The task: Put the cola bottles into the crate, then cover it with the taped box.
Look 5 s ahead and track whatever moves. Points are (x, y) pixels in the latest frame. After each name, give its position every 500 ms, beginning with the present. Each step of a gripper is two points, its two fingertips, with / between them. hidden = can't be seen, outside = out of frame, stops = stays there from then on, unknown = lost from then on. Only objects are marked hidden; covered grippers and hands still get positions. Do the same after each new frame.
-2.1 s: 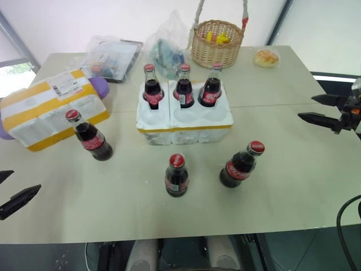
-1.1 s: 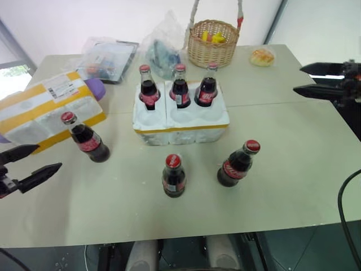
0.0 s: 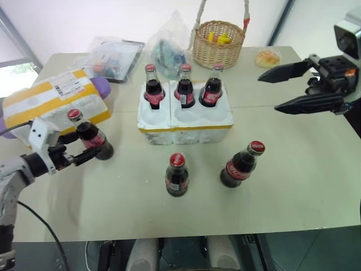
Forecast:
glass cola bottle: (92, 137) (91, 138) (90, 113) (136, 72) (156, 96) (161, 103) (160, 107) (158, 110) stops
white foam box with yellow tape and purple handles: (55, 110) (55, 110) (59, 107) stops
left gripper: (88, 132)/(103, 148) (97, 128)/(110, 140) (100, 110)/(112, 121) (149, 75)/(159, 86) (165, 95)/(172, 109) (169, 99)/(175, 116) (158, 109)/(161, 131) (145, 120)/(143, 148) (148, 139)/(145, 169) (161, 156)/(159, 185) (169, 154)/(167, 183)
right gripper: (258, 80)/(274, 108) (258, 80)/(275, 108) (253, 82)/(268, 110) (256, 89)/(267, 115) (259, 92)/(266, 117) (258, 90)/(263, 116) (260, 86)/(263, 112) (262, 81)/(264, 107) (269, 81)/(271, 108) (279, 86)/(285, 115) (277, 89)/(284, 119)

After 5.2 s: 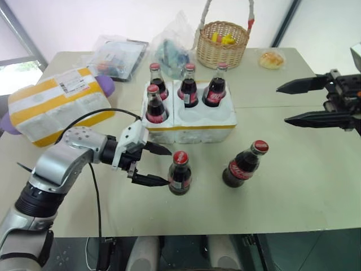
glass cola bottle: (180, 174) (180, 174) (180, 174) (180, 174) (180, 174) (180, 174) (179, 173) (189, 114) (196, 81) (196, 85) (195, 97)
left gripper: (172, 154)/(170, 182) (172, 154)/(170, 182) (174, 156)/(172, 184) (176, 157)/(174, 185) (181, 162)/(179, 190) (183, 164)/(182, 190) (183, 164)/(184, 186) (194, 108)/(199, 124) (202, 76)/(210, 88) (200, 79)/(208, 91) (198, 90)/(206, 103)
right gripper: (276, 90)/(284, 120) (274, 93)/(282, 122) (272, 93)/(280, 123) (270, 94)/(279, 124) (268, 91)/(275, 121) (267, 90)/(273, 119) (266, 89)/(272, 118) (264, 89)/(270, 117) (261, 90)/(266, 117) (260, 90)/(263, 117) (261, 89)/(263, 115)

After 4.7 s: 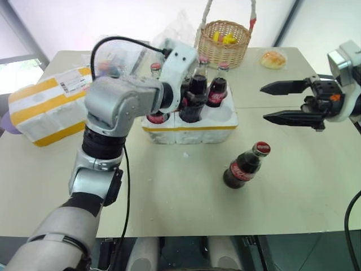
glass cola bottle: (196, 93) (195, 100) (191, 108) stops
glass cola bottle: (243, 166) (243, 166) (243, 166) (243, 166) (243, 166) (243, 166) (243, 166) (244, 164) (249, 156) (241, 80) (223, 97)
left gripper: (199, 86)/(208, 99) (198, 92)/(206, 106) (196, 79)/(210, 94) (177, 64)/(187, 83) (153, 72)/(150, 97) (150, 105)/(145, 132) (149, 124)/(143, 153) (152, 125)/(146, 153) (154, 125)/(148, 154) (155, 124)/(151, 153) (150, 120)/(148, 150)
right gripper: (260, 90)/(263, 117) (261, 88)/(262, 115) (263, 86)/(262, 113) (276, 88)/(274, 114) (289, 100)/(283, 124) (271, 135)/(263, 157) (255, 158)/(244, 179) (244, 158)/(232, 177) (247, 153)/(235, 167) (236, 81)/(223, 95) (220, 97)/(209, 111)

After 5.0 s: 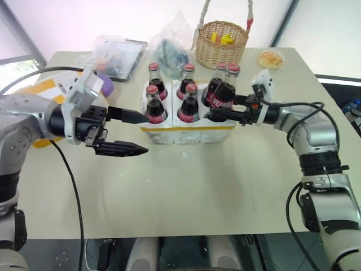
glass cola bottle: (223, 97) (219, 106) (217, 110) stops
white foam box with yellow tape and purple handles: (60, 107) (59, 107) (57, 108) (57, 108) (60, 107) (60, 107) (60, 106) (60, 105) (56, 89) (55, 59) (93, 30)
left gripper: (150, 120)/(148, 150) (132, 114)/(138, 142) (110, 107)/(125, 132) (11, 142)/(26, 155) (7, 123)/(17, 140) (11, 117)/(19, 132) (13, 117)/(19, 128) (13, 117)/(17, 125) (8, 103)/(10, 109) (1, 75)/(3, 82) (27, 42)/(30, 49)
right gripper: (220, 97)/(209, 111) (235, 97)/(224, 115) (257, 90)/(248, 115) (248, 87)/(246, 119) (248, 85)/(246, 120) (257, 78)/(254, 111) (263, 73)/(259, 105) (269, 68)/(263, 100) (268, 70)/(262, 101) (265, 76)/(258, 105) (263, 84)/(256, 111)

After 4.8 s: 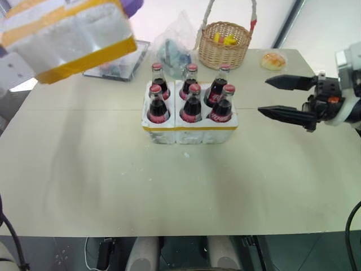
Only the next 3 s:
white foam box with yellow tape and purple handles: (66, 31) (134, 29) (173, 54) (190, 69) (191, 82) (190, 89) (190, 89)
left gripper: (3, 48)/(7, 55) (63, 33)/(65, 41) (106, 52)/(107, 59) (125, 63)/(126, 70) (129, 62)/(130, 85) (119, 89)/(122, 121) (94, 109)/(99, 133)
right gripper: (265, 81)/(257, 109) (262, 88)/(254, 113) (262, 94)/(253, 118) (261, 97)/(251, 120) (260, 97)/(250, 119) (264, 95)/(254, 117) (273, 93)/(263, 116)

